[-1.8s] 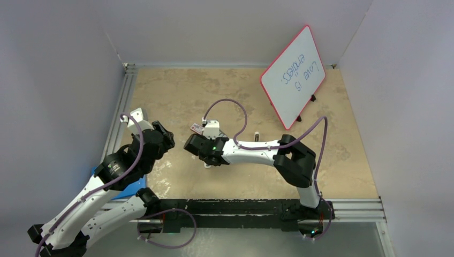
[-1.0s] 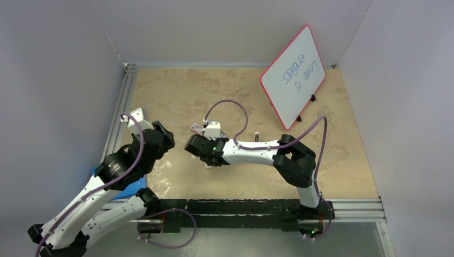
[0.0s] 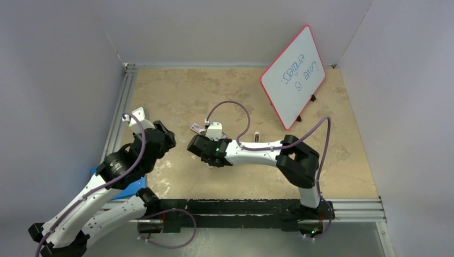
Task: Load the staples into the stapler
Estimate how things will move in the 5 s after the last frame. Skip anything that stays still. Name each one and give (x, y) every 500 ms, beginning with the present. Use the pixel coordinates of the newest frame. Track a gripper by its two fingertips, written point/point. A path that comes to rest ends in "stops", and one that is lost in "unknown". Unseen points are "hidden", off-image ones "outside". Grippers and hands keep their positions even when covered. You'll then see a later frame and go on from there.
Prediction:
robot's left gripper: (163, 137)/(173, 133) (163, 137)/(173, 133) (163, 137)/(173, 132) (163, 137)/(173, 133) (164, 137)/(174, 133) (164, 137)/(174, 133) (169, 135)/(180, 131) (174, 132)/(184, 128) stops
robot's right gripper: (207, 153)/(211, 153) (205, 151)/(209, 151) (205, 149)/(207, 149) (205, 151)/(208, 151) (205, 152)/(208, 152) (206, 152)/(208, 152) (217, 128)/(221, 129) (216, 128)/(220, 127) stops

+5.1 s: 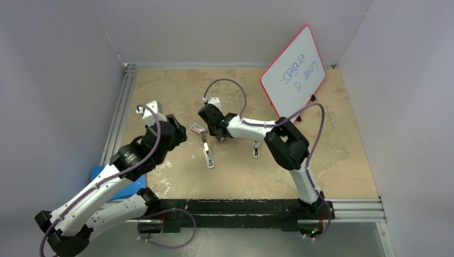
robot's right gripper: (215, 129)/(217, 129) (219, 128)/(221, 128) (230, 149)/(232, 149) (227, 154)/(231, 154) (225, 147)/(229, 147) (230, 150)/(231, 149) (229, 154)/(230, 154) (229, 159)/(230, 159) (227, 163)/(227, 163) (224, 162)/(228, 161) (220, 161)/(226, 160)

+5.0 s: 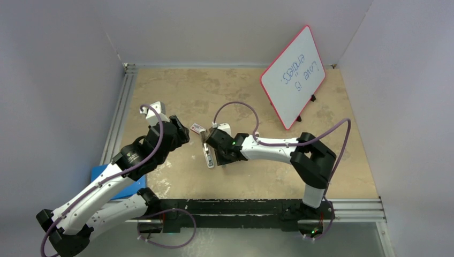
robot's right gripper: (220, 161)/(226, 160) (221, 164)/(225, 162) (222, 163)/(224, 163) (225, 158)/(227, 158) (246, 148)/(249, 149) (256, 146)/(259, 147) (253, 144)/(257, 144) (252, 147)/(254, 147) (250, 148)/(253, 148) (248, 141)/(251, 142) (245, 146)/(250, 146)

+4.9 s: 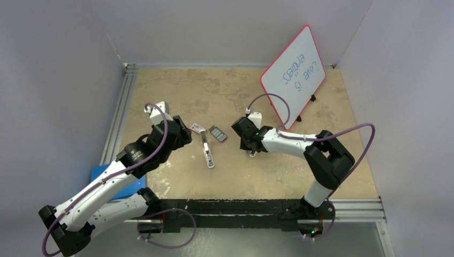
robot's left gripper: (179, 134)/(190, 130) (179, 134)/(190, 130) (180, 134)/(190, 131) (180, 134)/(190, 131) (180, 134)/(191, 131) (180, 134)/(191, 131) (180, 134)/(191, 131) (180, 134)/(191, 131) (185, 136)/(200, 132) (210, 133)/(221, 128) (228, 130)/(230, 122)
robot's right gripper: (245, 144)/(249, 145) (246, 149)/(252, 149) (248, 150)/(252, 150) (248, 153)/(254, 153) (248, 153)/(253, 153) (248, 153)/(252, 153) (248, 152)/(252, 153) (249, 152)/(251, 152) (247, 150)/(249, 150) (238, 127)/(239, 128) (241, 123)/(241, 122)

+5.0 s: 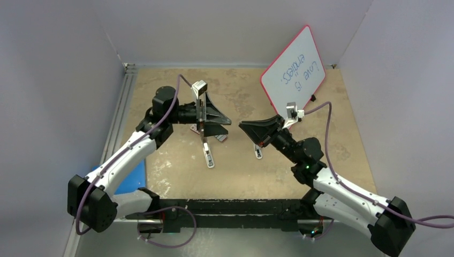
small staple strip: (238, 124) (233, 129) (231, 130) (231, 131) (230, 132) (230, 132) (231, 133) (231, 134) hidden (230, 164) (229, 165)
robot's left gripper: (228, 131)/(230, 122) (233, 140)/(233, 131) (234, 138)/(234, 131) (233, 138)/(233, 132) (233, 139)/(233, 131) (233, 136)/(232, 133) (232, 136)/(232, 134) (228, 136)/(229, 135) (225, 161)/(227, 161) (228, 164)/(231, 165) (227, 161)/(235, 164)
robot's right gripper: (240, 123)/(241, 122) (233, 129)/(234, 128) (232, 132)/(232, 131) (231, 134)/(232, 132) (232, 134)/(232, 132) (232, 134)/(232, 133) (232, 137)/(233, 129) (253, 127)/(256, 122) (254, 122)/(260, 125) (256, 126)/(262, 131) (257, 127)/(262, 130)

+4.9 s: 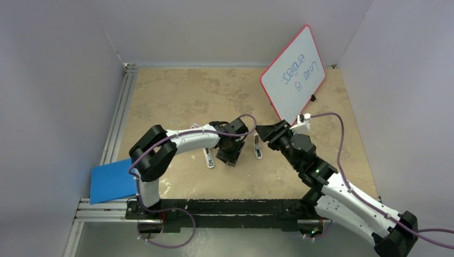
robot's left gripper: (227, 162)/(234, 165) (219, 131)/(226, 132) (181, 117)/(192, 116) (176, 120)/(189, 117) (176, 120)/(189, 117) (177, 120)/(190, 118) (178, 121)/(191, 119) stops
robot's right gripper: (256, 126)/(262, 130) (255, 130)/(263, 132) (221, 153)/(233, 147) (224, 168)/(230, 161) (223, 168)/(228, 163) (224, 168)/(228, 163) (226, 171)/(228, 165) (228, 168)/(229, 165) (226, 166)/(227, 165) (230, 163)/(234, 161) (228, 161)/(232, 159)

